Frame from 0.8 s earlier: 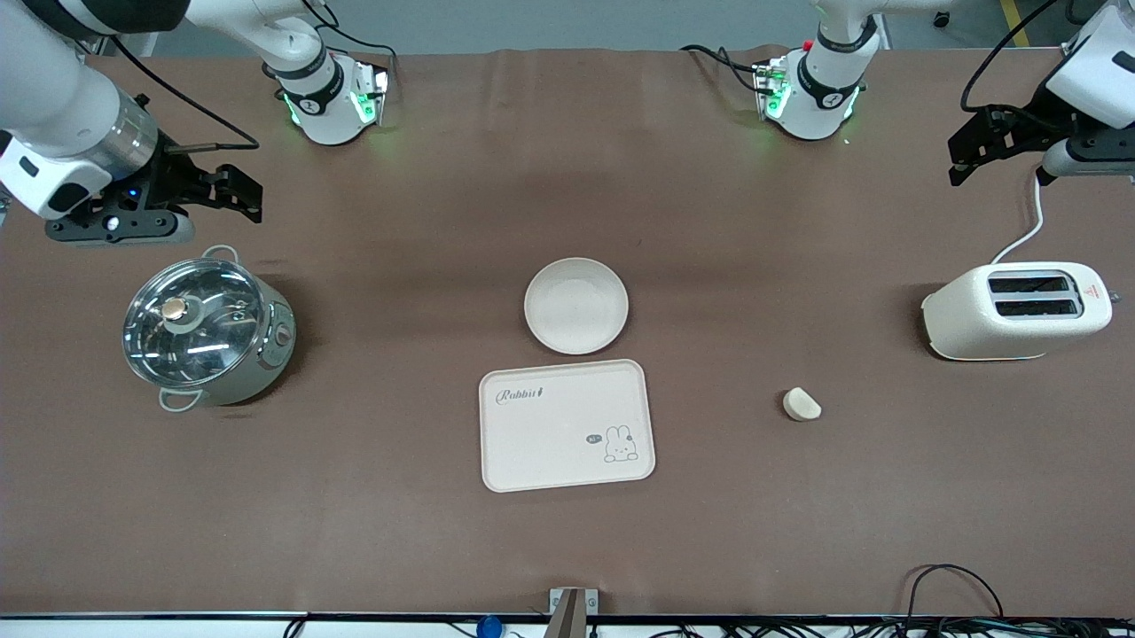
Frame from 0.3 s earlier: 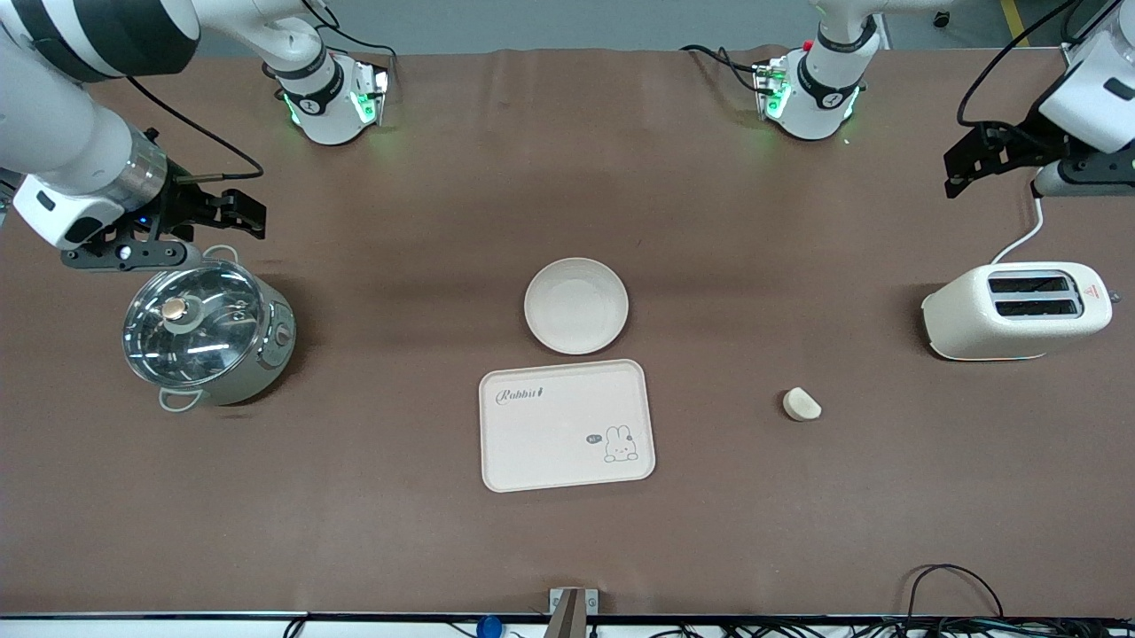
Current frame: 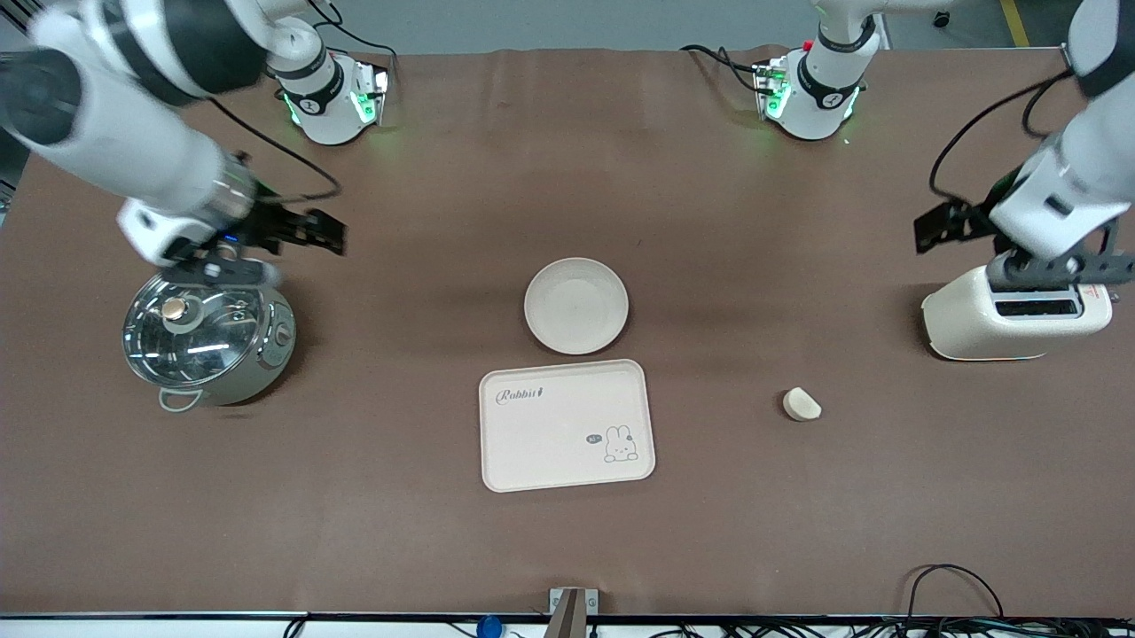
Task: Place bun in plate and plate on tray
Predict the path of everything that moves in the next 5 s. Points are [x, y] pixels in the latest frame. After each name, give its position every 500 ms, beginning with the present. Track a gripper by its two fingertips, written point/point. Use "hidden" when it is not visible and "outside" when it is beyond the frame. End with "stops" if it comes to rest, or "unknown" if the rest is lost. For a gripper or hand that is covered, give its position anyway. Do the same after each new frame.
small white bun: [802, 404] [802, 404] [802, 404] [802, 404] [800, 405] hidden hidden hidden hidden [591, 341] [571, 424]
round cream plate: [576, 305] [576, 305] [576, 305] [576, 305] [576, 305] [576, 305] [576, 310] [576, 316] [573, 322] [564, 353] [541, 432]
robot's left gripper: [922, 245]/[994, 245] [866, 333]/[923, 321] [796, 388]/[837, 366] [780, 412]/[815, 387] [783, 416]/[800, 404] [731, 397]/[742, 388] [617, 328]/[629, 319] [582, 307]/[600, 290] [586, 325]/[619, 293] [726, 357]/[775, 326] [868, 332]/[935, 313]
robot's right gripper: [277, 248]/[337, 248] [405, 303]/[457, 307] [446, 303]/[496, 304] [493, 286]/[538, 287] [504, 291]/[546, 292] [516, 303]/[538, 303] [526, 310]/[528, 310] [527, 310]/[529, 311] [527, 309]/[528, 309] [510, 337]/[512, 337] [484, 415]/[486, 415]

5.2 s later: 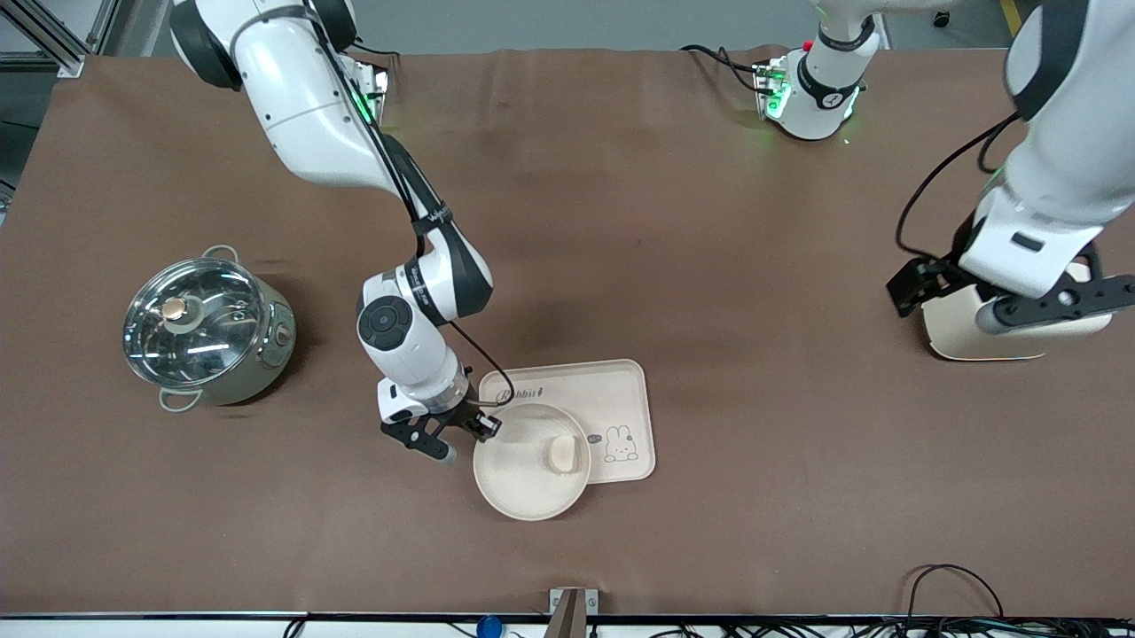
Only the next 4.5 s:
small white bun: [564, 454] [574, 461] [599, 428] [598, 414] [597, 404] stops
round cream plate: [532, 461] [542, 469] [567, 438] [567, 425] [567, 415] stops
robot's left gripper: [900, 313]/[973, 298] [935, 244]/[1013, 240] [926, 206]/[1003, 205] [923, 207]/[999, 206] [923, 207]/[999, 206] [923, 207]/[999, 206] [921, 204]/[997, 202] [913, 201]/[990, 200] [901, 197]/[977, 198] [903, 195]/[981, 196]
robot's right gripper: [482, 436]/[484, 436] [494, 443]/[495, 444] [523, 414]/[525, 415] [525, 403]/[527, 404] [513, 396]/[522, 399] [485, 396]/[522, 413] [442, 381]/[484, 403] [372, 319]/[424, 335] [216, 292]/[278, 303] [44, 244]/[115, 245]

